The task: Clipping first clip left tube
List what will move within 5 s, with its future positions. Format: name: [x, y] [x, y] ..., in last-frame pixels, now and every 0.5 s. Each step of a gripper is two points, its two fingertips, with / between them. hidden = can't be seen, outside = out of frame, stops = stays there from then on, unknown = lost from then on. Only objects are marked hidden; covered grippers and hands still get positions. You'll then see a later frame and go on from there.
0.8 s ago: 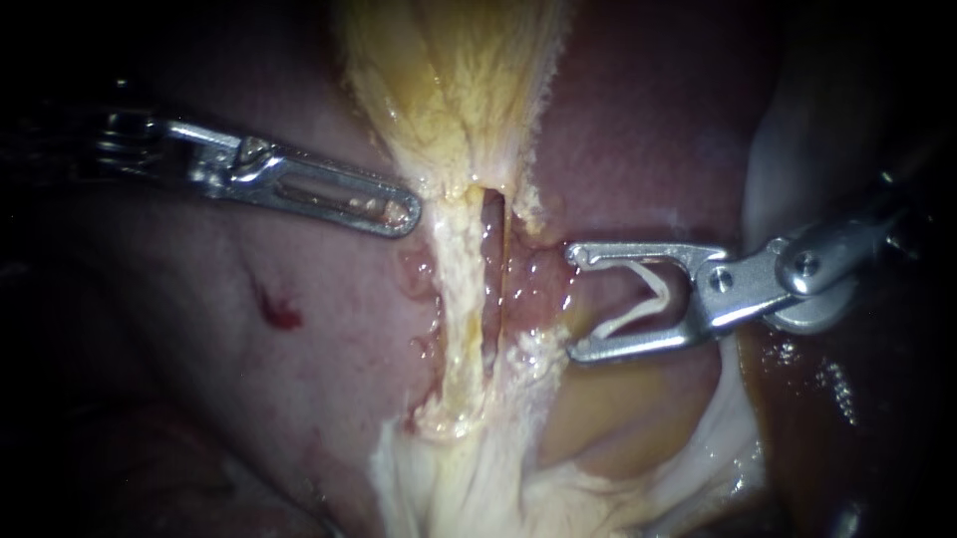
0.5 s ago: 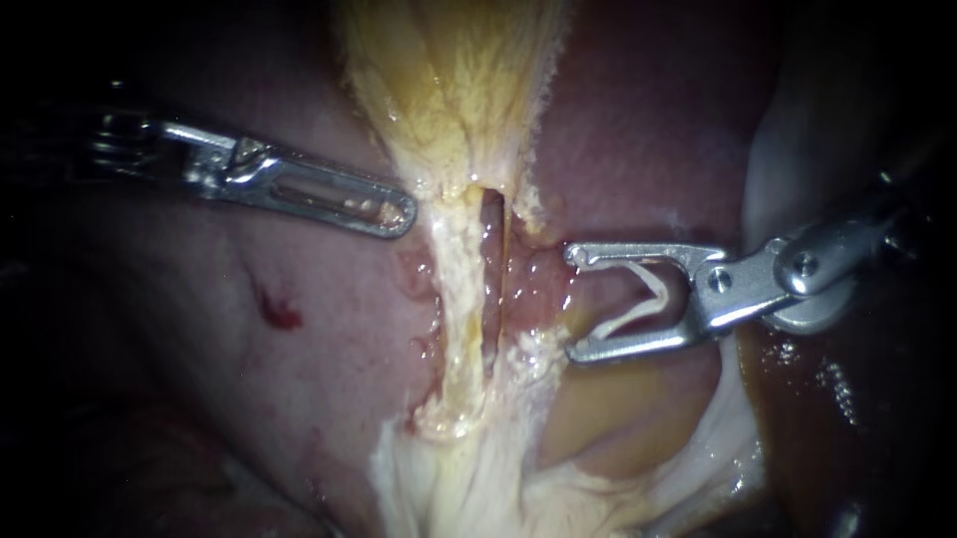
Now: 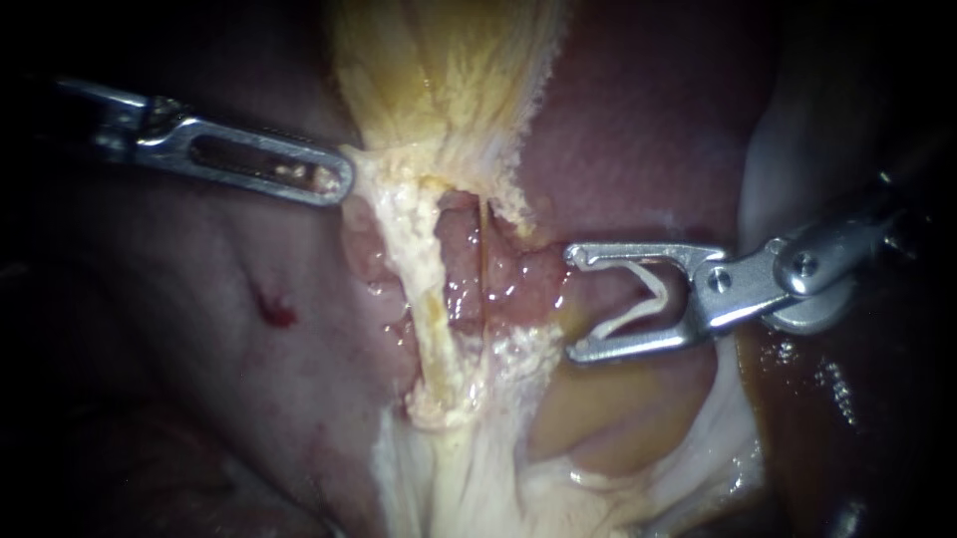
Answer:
white surgical clip: [628, 300] [619, 302] [576, 313] [533, 324] [496, 335] [484, 344] [473, 353] [464, 364] [457, 376] [450, 389] [442, 397]
right gripper: [568, 254]/[571, 353] [558, 257]/[561, 356] [519, 272]/[520, 366] [481, 287]/[480, 377] [448, 301]/[445, 388] [437, 312]/[432, 401] [427, 324]/[419, 414] [415, 335]/[409, 425] [402, 347]/[405, 435] [389, 359]/[400, 445] [378, 367]/[394, 452]

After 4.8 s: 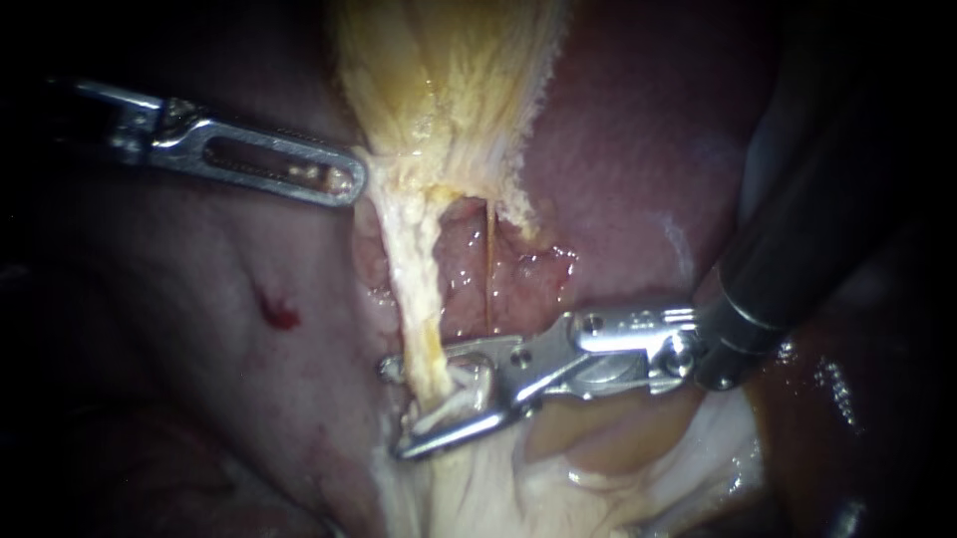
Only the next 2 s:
white surgical clip: [446, 396] [437, 399] [429, 401] [426, 398] [420, 383]
right gripper: [381, 366]/[398, 451] [373, 369]/[390, 453] [365, 372]/[382, 455] [363, 380]/[375, 437] [359, 381]/[365, 399]

